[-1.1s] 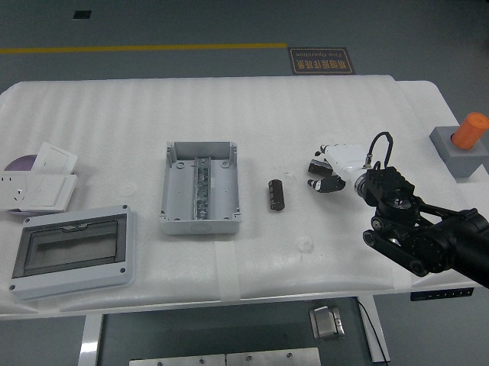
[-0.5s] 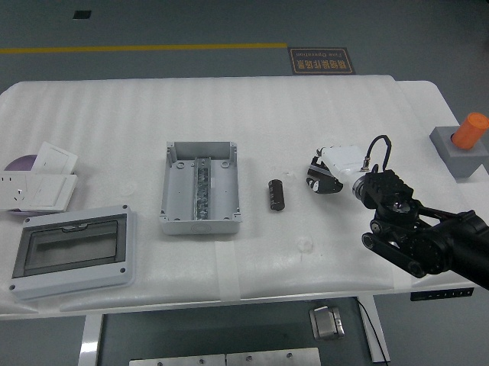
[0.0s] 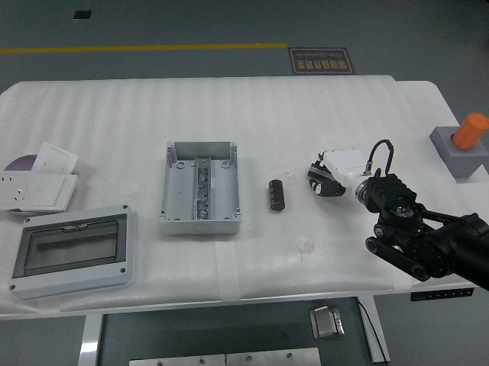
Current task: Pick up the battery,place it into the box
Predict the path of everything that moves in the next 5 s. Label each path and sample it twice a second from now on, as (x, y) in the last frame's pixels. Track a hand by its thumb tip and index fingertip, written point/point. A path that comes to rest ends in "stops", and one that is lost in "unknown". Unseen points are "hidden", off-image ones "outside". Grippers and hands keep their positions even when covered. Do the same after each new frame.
black cylindrical battery: (320, 172) (320, 172) (312, 166) (299, 156) (227, 164) (219, 200) (219, 207) stops
black cylindrical battery: (276, 195) (276, 195) (276, 195) (276, 195) (276, 195) hidden (276, 195) (276, 195) (276, 195) (276, 196) (270, 183)
right robot hand: (310, 180)/(313, 164) (311, 180)/(312, 165) (305, 174)/(304, 159) (292, 164)/(292, 148) (221, 174)/(219, 155) (212, 204)/(206, 169) (237, 194)/(239, 151) (260, 202)/(263, 161) (264, 211)/(266, 174) (268, 212)/(268, 180) (262, 199)/(262, 168)

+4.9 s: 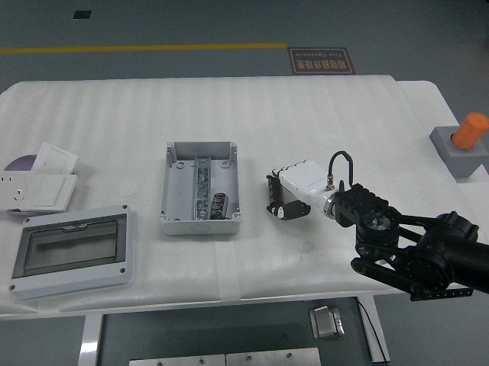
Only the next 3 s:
black cylindrical battery: (275, 191) (250, 149) (222, 173) (229, 183) stops
right robot hand: (267, 207)/(267, 177) (238, 165)/(242, 130) (211, 190)/(215, 155) (242, 181)/(254, 135) (320, 141)/(345, 102) (371, 121)/(402, 90) (381, 117)/(412, 89)

